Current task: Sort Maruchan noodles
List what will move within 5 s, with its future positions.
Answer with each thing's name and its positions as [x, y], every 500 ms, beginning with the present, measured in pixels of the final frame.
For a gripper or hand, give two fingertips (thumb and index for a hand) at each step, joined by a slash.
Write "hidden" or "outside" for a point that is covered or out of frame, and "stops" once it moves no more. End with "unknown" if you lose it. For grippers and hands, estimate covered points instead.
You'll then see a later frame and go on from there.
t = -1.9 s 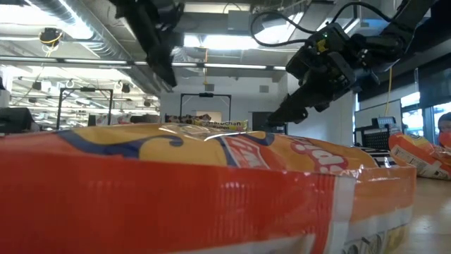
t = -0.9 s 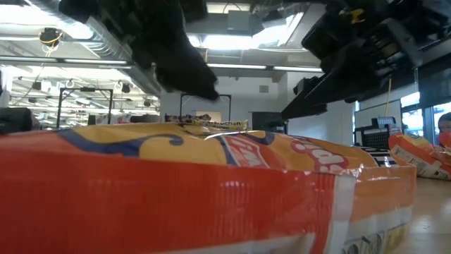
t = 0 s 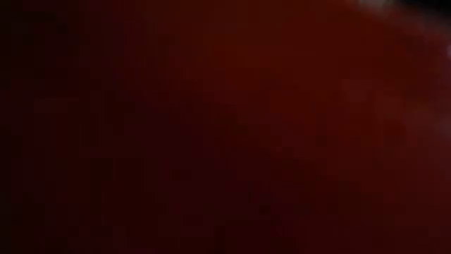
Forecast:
orange Saucy Noods spicy chicken packet: [211, 155] [205, 198] [258, 185] [279, 181] [295, 179] [306, 181] [316, 183] [317, 183] [306, 183] [311, 187] [295, 189]
robot's left gripper: [250, 192]/[261, 187] [217, 67]/outside [214, 177]/[218, 182] [250, 105]/[257, 80] [204, 188]/[203, 200] [199, 126]/[208, 123] [213, 114]/[232, 95] [232, 138]/[260, 121] [234, 160]/[265, 144] [268, 167]/[307, 127] [252, 179]/[284, 151]
robot's right gripper: outside/[373, 150] outside/[344, 127] [394, 121]/[310, 131] [307, 112]/[278, 114] [275, 146]/[265, 140] [334, 147]/[301, 141] [407, 85]/[345, 96] [419, 144]/[351, 127] [384, 179]/[334, 148] [389, 181]/[336, 148] [380, 178]/[332, 146]

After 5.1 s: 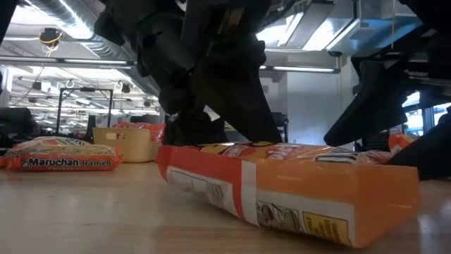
orange Saucy Noods spicy chicken packet: [290, 189] [301, 184] [311, 179] [322, 174] [322, 174] [323, 174] [322, 173] [327, 172] [321, 161] [315, 147] [304, 134]
robot's left gripper: [246, 183]/[276, 157] [195, 111]/[199, 59] [163, 207]/[166, 206] [194, 153]/[215, 149] [197, 101]/[218, 79] [214, 121]/[236, 110] [215, 145]/[234, 149] [227, 188]/[250, 203] [231, 189]/[253, 204] [247, 180]/[270, 194] [232, 155]/[250, 163]
robot's right gripper: [378, 177]/[331, 145] [389, 130]/[344, 115] [372, 158]/[335, 146] [373, 141]/[340, 131] [397, 130]/[362, 116] [394, 143]/[367, 150] [380, 139]/[370, 170] [356, 145]/[353, 175] [343, 144]/[336, 183] [317, 85]/[303, 136] [309, 108]/[303, 125]

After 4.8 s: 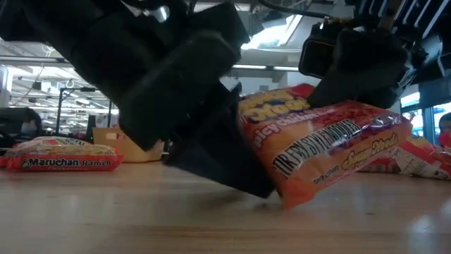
orange Saucy Noods spicy chicken packet: [316, 141] [288, 123] [266, 103] [243, 92] [218, 86] [193, 81] [150, 80] [135, 91] [138, 118] [144, 133] [144, 137]
robot's left gripper: [246, 176]/[271, 190] [213, 104]/[221, 99] [239, 44]/[250, 29] [246, 97]/[255, 90] [248, 101]/[251, 98] [200, 90]/[199, 90] [140, 75]/[140, 77] [132, 88]/[131, 91] [136, 110]/[136, 112] [144, 127]/[143, 128] [142, 135]/[141, 136]
robot's right gripper: [312, 103]/[302, 136] [296, 110]/[290, 120] [272, 100]/[268, 102] [262, 95]/[259, 97] [263, 93]/[260, 97] [282, 78]/[271, 89] [282, 83]/[273, 90] [271, 97]/[268, 98] [263, 105]/[261, 107] [260, 105]/[257, 107] [259, 104]/[257, 107]

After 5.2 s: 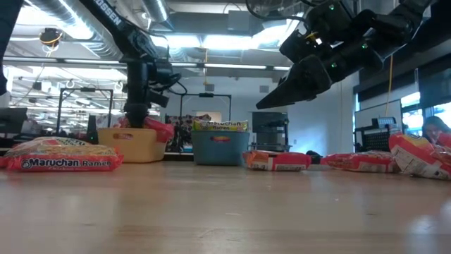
robot's left gripper: [140, 134]/[139, 136] [142, 130]/[141, 134] [156, 117]/[156, 120] [155, 114]/[154, 115] [137, 126]/[139, 126] [130, 126]/[133, 129] [147, 112]/[151, 114] [190, 83]/[197, 81] [212, 92]/[218, 85] [212, 116]/[217, 108] [211, 117]/[215, 109]
robot's right gripper: [259, 104]/[257, 107] [259, 104]/[257, 107] [259, 105]/[257, 107] [260, 107]/[258, 110] [261, 109]/[260, 111] [261, 110]/[260, 112] [262, 111]/[261, 113] [269, 124]/[272, 122] [274, 127]/[277, 128] [271, 151]/[271, 151] [265, 156]/[265, 156]

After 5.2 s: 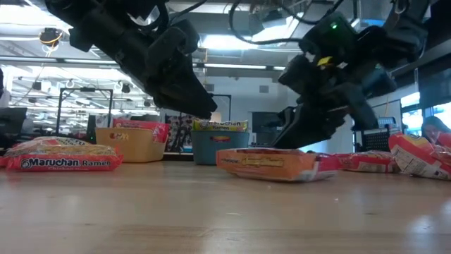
orange Saucy Noods spicy chicken packet: [278, 164] [279, 166] [276, 166] [272, 164] [271, 164] [271, 164] [271, 164] [273, 163] [276, 157] [279, 148] [283, 142]
robot's left gripper: [210, 116]/[216, 110] [213, 113]/[219, 105] [220, 141]/[227, 138] [218, 155]/[223, 149] [222, 150]/[227, 144] [222, 134]/[227, 124] [221, 136]/[226, 127] [215, 155]/[220, 152] [219, 170]/[225, 169] [227, 158]/[235, 156] [230, 150]/[237, 146]
robot's right gripper: [272, 155]/[272, 155] [337, 128]/[337, 128] [339, 173]/[339, 173] [316, 168]/[316, 168] [294, 146]/[294, 146] [320, 118]/[319, 123] [306, 142]/[314, 165] [292, 152]/[301, 179] [276, 139]/[285, 167] [268, 124]/[272, 150] [271, 130]/[270, 136]

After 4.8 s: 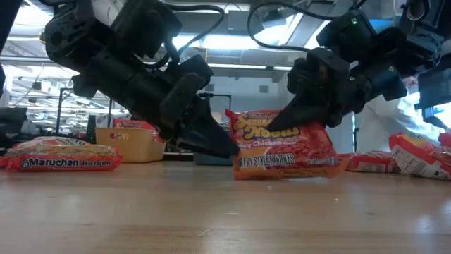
orange Saucy Noods spicy chicken packet: [285, 145] [282, 139] [277, 130] [271, 122] [271, 125] [257, 119] [200, 86] [154, 81] [139, 105] [137, 120] [135, 128]
hand on the left: outside outside outside outside outside [386, 132]/[396, 137] [335, 127]/[341, 133] [273, 132]/[267, 139] outside outside outside
robot's left gripper: [230, 156]/[237, 153] [220, 122]/[224, 115] [252, 84]/[257, 66] [252, 118]/[260, 111] [247, 125]/[252, 120] [244, 125]/[247, 122] [184, 82]/[184, 80] [141, 70]/[142, 70] [128, 96]/[129, 97] [130, 119]/[130, 120] [133, 124]/[133, 127]
robot's right gripper: [269, 130]/[270, 143] [273, 129]/[271, 135] [268, 114]/[266, 117] [265, 110]/[262, 113] [265, 113]/[263, 116] [271, 112]/[265, 121] [310, 88]/[298, 101] [306, 98]/[297, 108] [298, 93]/[287, 96] [291, 81]/[279, 81] [291, 80]/[279, 80]

